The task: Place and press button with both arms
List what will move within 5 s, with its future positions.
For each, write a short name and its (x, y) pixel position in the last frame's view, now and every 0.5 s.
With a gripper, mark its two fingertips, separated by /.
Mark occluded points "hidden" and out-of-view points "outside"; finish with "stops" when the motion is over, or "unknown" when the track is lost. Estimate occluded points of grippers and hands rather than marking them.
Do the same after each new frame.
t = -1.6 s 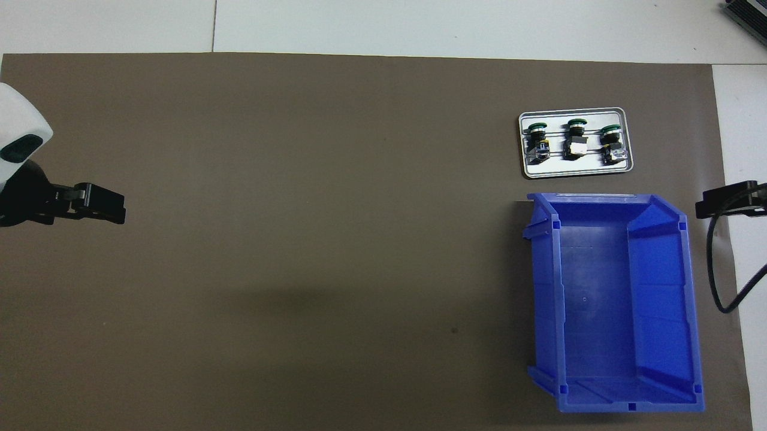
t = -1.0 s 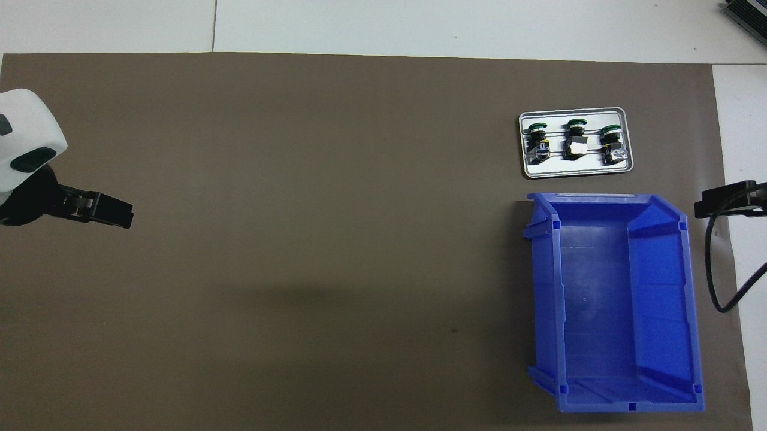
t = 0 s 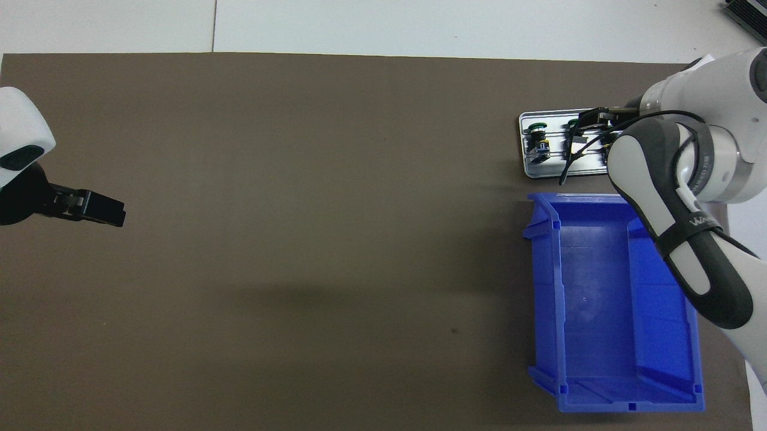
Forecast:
green-capped push button: (576, 139) (576, 139) (576, 139) (589, 124) (611, 102) hidden hidden hidden (357, 232) (354, 237) (349, 241)
robot's left gripper: (117, 217)/(51, 209) (118, 217)/(52, 209) (117, 217)/(52, 209) (113, 217)/(47, 209) (113, 217)/(47, 209) (111, 214)/(43, 211) (102, 211)/(33, 213) (100, 211)/(32, 213) (100, 211)/(31, 213) stops
robot's right gripper: (632, 131)/(587, 128) (602, 139)/(562, 137) (598, 150)/(563, 148) (592, 139)/(575, 139) (612, 118)/(594, 107) (523, 149)/(515, 128) (415, 198)/(414, 177) (363, 230)/(361, 210) (354, 246)/(352, 228) (350, 250)/(348, 232) (344, 255)/(342, 237)

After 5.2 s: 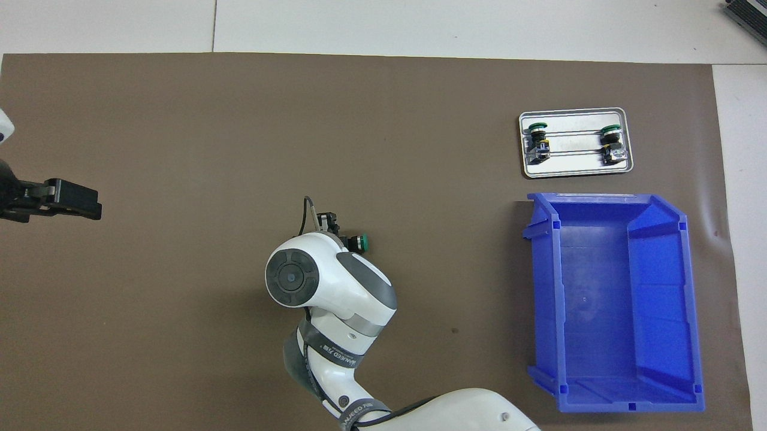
robot's left gripper: (93, 211)/(25, 214) (92, 211)/(24, 214) (82, 210)/(14, 215) (92, 211)/(23, 215) (94, 212)/(25, 215) (100, 211)/(32, 214) (119, 210)/(51, 210) (195, 201)/(133, 192) (285, 225)/(240, 193) (337, 249)/(312, 205) (342, 256)/(326, 211)
robot's right gripper: (343, 262)/(340, 232) (357, 255)/(345, 211) (450, 223)/(424, 181) (576, 217)/(532, 183) (686, 225)/(631, 200) (741, 206)/(681, 186) outside/(742, 207) outside/(726, 210) outside/(710, 210) outside/(702, 210) outside/(703, 211)

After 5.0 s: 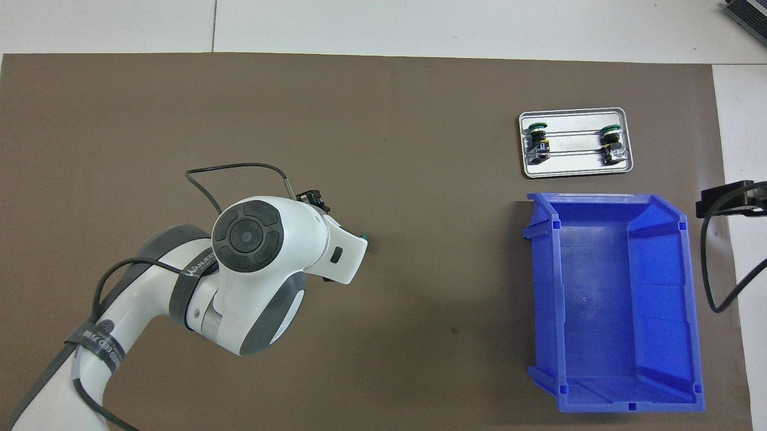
robot's left gripper: (341, 256)/(325, 210) (349, 258)/(335, 215) (356, 255)/(344, 214) (365, 255)/(352, 215) (367, 255)/(353, 216) (367, 258)/(355, 220) (369, 256)/(356, 221) (368, 255)/(357, 224) (365, 246)/(358, 228) (360, 242)/(357, 235) (359, 241)/(357, 235)

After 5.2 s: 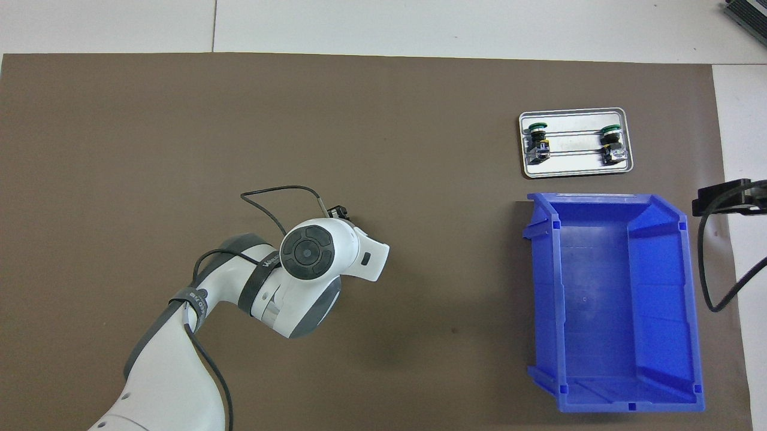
robot's left gripper: (360, 245)/(353, 228) (363, 252)/(349, 219) (365, 252)/(348, 215) (363, 254)/(347, 218) (360, 249)/(349, 225) (356, 241)/(350, 226) (354, 239)/(348, 226) (353, 233)/(346, 219) (328, 216)/(319, 202) (303, 197)/(292, 184) (297, 191)/(285, 178)

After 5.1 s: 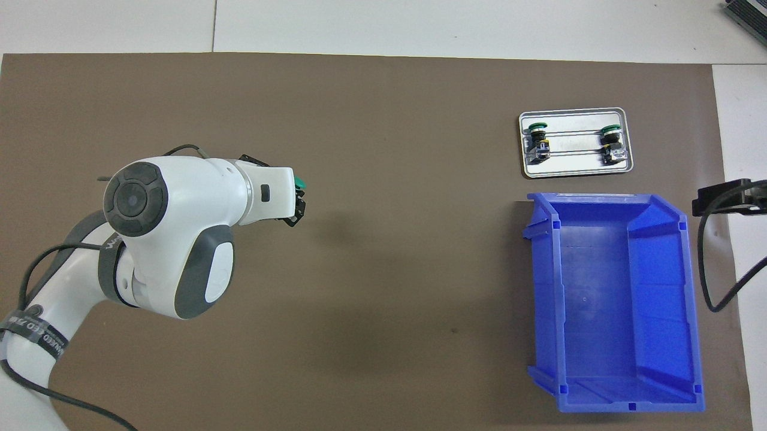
green-capped push button: (291, 194) (264, 195) (202, 205) (180, 231) (162, 258) (172, 277) (197, 272) (233, 255) (269, 230) (285, 219) (288, 220)
robot's left gripper: (299, 193)/(287, 180) (273, 194)/(262, 181) (206, 209)/(199, 195) (172, 229)/(168, 213) (167, 263)/(164, 247) (179, 280)/(176, 264) (204, 278)/(200, 261) (238, 260)/(233, 244) (281, 226)/(276, 211) (290, 218)/(285, 202) (293, 220)/(288, 205)

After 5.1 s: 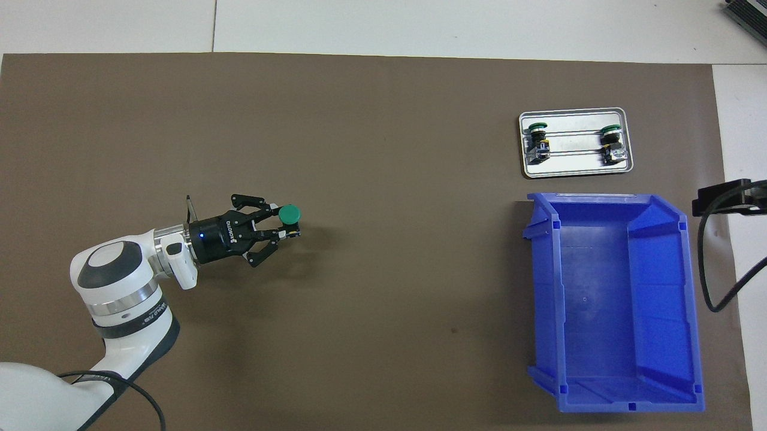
green-capped push button: (289, 220) (300, 230) (305, 232) (306, 235) (307, 237) (308, 238) (309, 241) (309, 244) stops
robot's left gripper: (296, 222)/(291, 206) (306, 233)/(302, 218) (310, 234)/(306, 219) (312, 237)/(308, 222) (312, 239)/(309, 225) (314, 240)/(310, 225) (315, 240)/(311, 225) (315, 245)/(311, 230) (314, 253)/(311, 238) stops

